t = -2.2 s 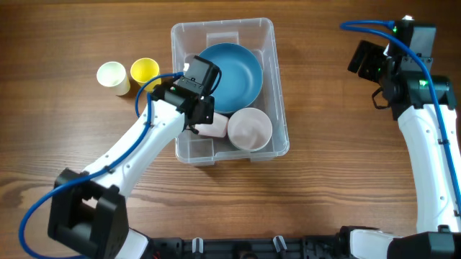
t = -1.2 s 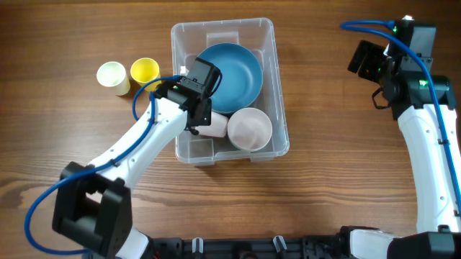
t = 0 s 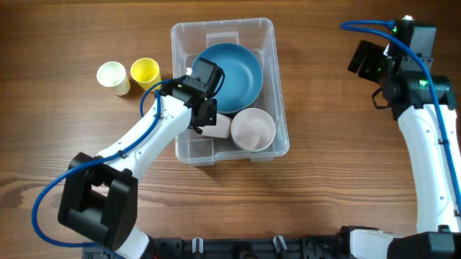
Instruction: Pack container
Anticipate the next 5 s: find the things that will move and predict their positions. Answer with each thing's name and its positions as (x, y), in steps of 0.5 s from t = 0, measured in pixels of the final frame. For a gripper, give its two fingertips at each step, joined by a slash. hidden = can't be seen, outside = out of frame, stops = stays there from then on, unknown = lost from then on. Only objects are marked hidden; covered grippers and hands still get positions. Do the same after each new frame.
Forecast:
clear plastic container: (230, 91) (230, 91) (231, 91) (232, 91) (232, 91) (234, 92) (237, 92) stops
small pale pink bowl: (253, 129) (255, 129) (256, 129) (258, 129) (258, 129) (261, 128) (268, 127) stops
pink cup: (215, 125) (217, 126) (218, 126) (219, 127) (220, 127) (223, 128) (229, 129) (232, 132) (228, 136) (228, 134) (227, 133)
robot's left gripper: (199, 116)/(199, 116) (201, 116)/(201, 116) (210, 113)/(210, 113) (200, 116)/(200, 116) (201, 118)/(201, 118) (206, 119)/(206, 119) (216, 119)/(216, 119) (226, 116)/(226, 116) (230, 116)/(230, 116) (205, 118)/(224, 117) (212, 123)/(224, 122)

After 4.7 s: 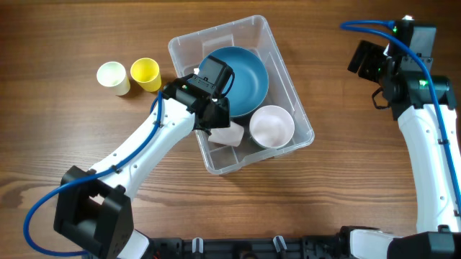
small pale pink bowl: (272, 127) (272, 127) (272, 127) (273, 128) (274, 128) (280, 125) (283, 124) (283, 124) (283, 124) (283, 124) hidden
pink cup: (226, 134) (227, 132) (227, 132) (230, 131) (234, 130) (240, 130) (243, 129) (243, 129) (243, 129) (243, 129) hidden
robot's left gripper: (205, 118)/(224, 117) (217, 125)/(226, 125) (212, 126)/(216, 126) (210, 128)/(222, 126) (221, 121)/(221, 121) (233, 116)/(233, 116) (238, 113)/(238, 113) (125, 82)/(134, 76) (68, 113)/(93, 82) stops
robot's right gripper: (360, 53)/(400, 66) (360, 53)/(400, 66) (360, 53)/(400, 66) (360, 53)/(400, 66) (360, 53)/(400, 66) (360, 53)/(400, 66) (360, 53)/(400, 66) (360, 53)/(400, 66) (359, 52)/(398, 65) (275, 77)/(310, 72) (228, 123)/(259, 109)

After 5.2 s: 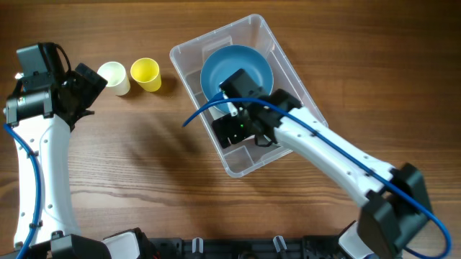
clear plastic container: (247, 95) (247, 95) (250, 94) (253, 92) (256, 91) (258, 91) (258, 91) (258, 91) (258, 91) (253, 91) (249, 92)
large blue bowl: (237, 80) (237, 80) (238, 79) (242, 77) (245, 75) (247, 74) (247, 74) (247, 74) (247, 74) (245, 74) (243, 75)
small pale pink bowl: hidden (283, 124) (289, 120) (292, 117) (295, 114) (297, 112) hidden hidden (297, 112) (291, 117) (284, 121)
pink cup: hidden (243, 129) (245, 129) (246, 129) (247, 128) (249, 128) (253, 129) (256, 129) (256, 129) (247, 129) (239, 129)
robot's right gripper: (218, 134)/(248, 119) (225, 124)/(253, 110) (235, 120)/(256, 109) (250, 113)/(255, 110) (260, 111)/(260, 111) (255, 125)/(263, 120) (246, 123)/(266, 112) (280, 101)/(280, 101) (359, 74)/(359, 74) (340, 91)/(340, 91) (320, 101)/(320, 101)

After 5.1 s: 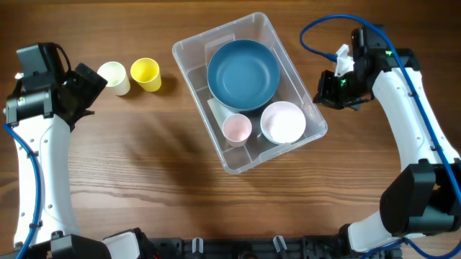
clear plastic container: (248, 92) (248, 92) (248, 92) (242, 92) (236, 90) stops
small pale pink bowl: (283, 122) (283, 122) (283, 122) (274, 127) (262, 129) stops
pink cup: (237, 129) (237, 129) (237, 129) (226, 128) (215, 124) stops
robot's left gripper: (71, 113)/(95, 82) (71, 113)/(95, 82) (71, 113)/(95, 82) (71, 113)/(95, 82) (71, 113)/(95, 82) (71, 113)/(95, 82) (71, 113)/(95, 82) (70, 99)/(91, 71) (94, 95)/(110, 72) (95, 89)/(107, 69) (99, 89)/(108, 74)
robot's right gripper: (314, 100)/(314, 100) (291, 85)/(291, 85) (324, 95)/(324, 95) (307, 110)/(307, 111) (297, 105)/(297, 105) (310, 71)/(345, 76) (316, 70)/(352, 75) stops

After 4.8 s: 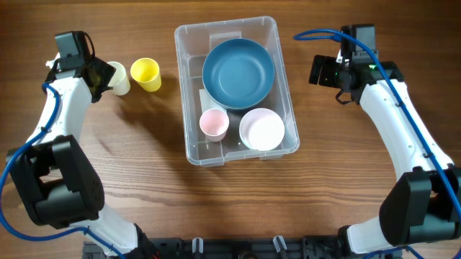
pale green cup: (114, 78) (115, 76) (112, 74) (165, 70) (206, 108) (215, 122) stops
yellow cup: (146, 74) (146, 74) (146, 74) (146, 74) (146, 74) (146, 74) hidden hidden (146, 74) (172, 88) (198, 102)
robot's left gripper: (97, 86)/(106, 71) (106, 86)/(106, 85) (86, 81)/(86, 81) (166, 81)/(167, 81) (201, 117)/(201, 117) (195, 119)/(207, 118) (153, 96)/(176, 86) (123, 82)/(142, 65) (135, 92)/(148, 79) (137, 83)/(137, 83) (167, 90)/(167, 89)

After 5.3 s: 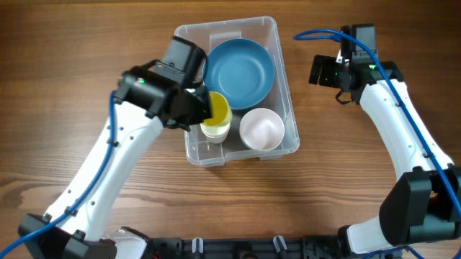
yellow cup: (214, 110) (217, 116) (216, 120) stops
robot's left gripper: (199, 112)/(199, 112) (199, 115)/(200, 115) (185, 117)/(209, 111) (171, 105)/(192, 99) (99, 165)/(119, 154) (108, 152)/(131, 132) (111, 160)/(134, 140) (120, 162)/(144, 146) (123, 152)/(163, 147) (125, 144)/(167, 143) (145, 145)/(185, 156)

